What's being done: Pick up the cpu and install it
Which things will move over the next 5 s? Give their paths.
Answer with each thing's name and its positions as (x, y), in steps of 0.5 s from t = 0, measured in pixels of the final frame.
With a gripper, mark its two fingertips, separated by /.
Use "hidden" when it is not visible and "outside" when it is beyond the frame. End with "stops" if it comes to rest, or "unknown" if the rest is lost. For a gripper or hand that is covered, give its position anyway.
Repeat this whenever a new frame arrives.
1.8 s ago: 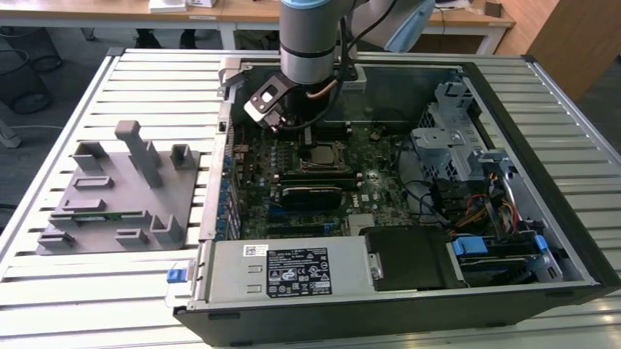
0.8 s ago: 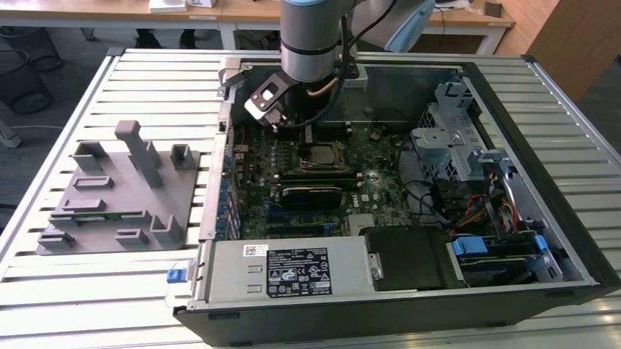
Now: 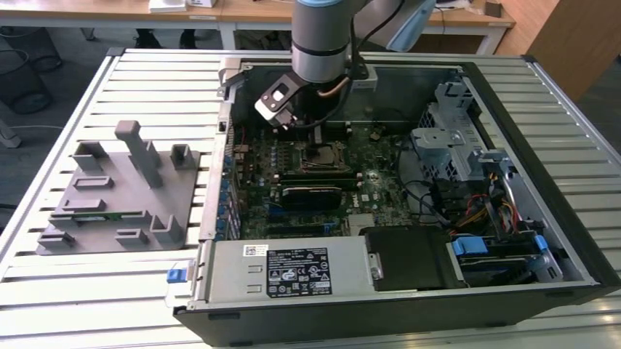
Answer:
gripper: (311, 163)/(311, 163) (317, 164)/(317, 164) (321, 164)/(321, 164) (325, 164)/(325, 164) (327, 164)/(327, 164) (327, 163)/(327, 163) (327, 161)/(327, 161) (328, 158)/(328, 158) (328, 155)/(328, 154) (329, 150)/(329, 149) (329, 144)/(329, 144)

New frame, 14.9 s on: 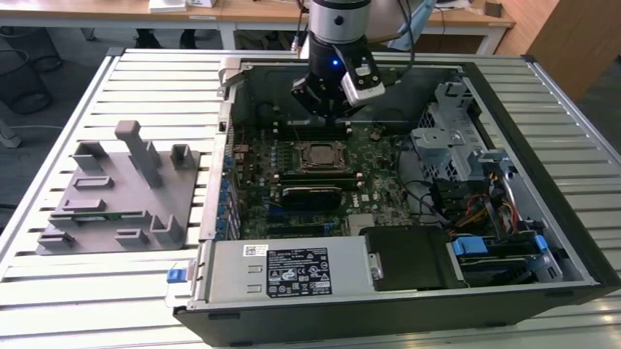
gripper: (328, 141)/(328, 141) (322, 142)/(322, 142) (316, 142)/(316, 142) (312, 142)/(312, 142) (311, 142)/(311, 142) (309, 142)/(309, 142) (302, 143)/(302, 143) (294, 143)/(293, 143) (285, 144)/(285, 144) (282, 143)/(282, 143) (282, 140)/(282, 140)

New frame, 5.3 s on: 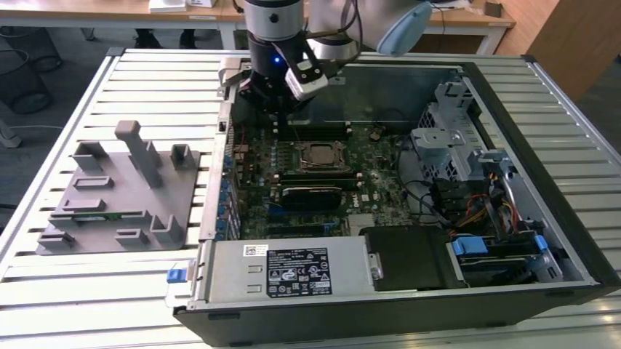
thin metal CPU socket lever: (293, 135) (294, 134) (294, 134) (295, 133) (296, 132) (301, 131) (311, 133) (316, 134) stops
gripper: (282, 138)/(282, 138) (282, 136)/(281, 136) (282, 134)/(281, 134) (282, 132)/(282, 132) (286, 132)/(286, 132) (294, 132)/(294, 132) (300, 132)/(300, 132) (302, 132)/(302, 132) (303, 132)/(302, 133) (306, 133)/(305, 133) (309, 134)/(309, 134)

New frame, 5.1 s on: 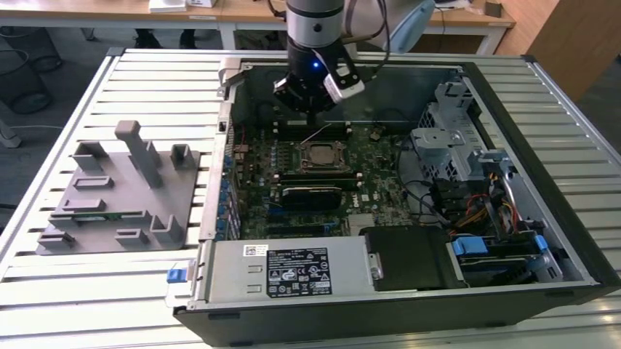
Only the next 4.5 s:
gripper: (310, 135)/(310, 135) (314, 136)/(313, 136) (316, 137)/(315, 137) (318, 137)/(318, 137) (318, 137)/(318, 137) (319, 137)/(319, 137) (321, 139)/(321, 139) (323, 140)/(323, 140) stops

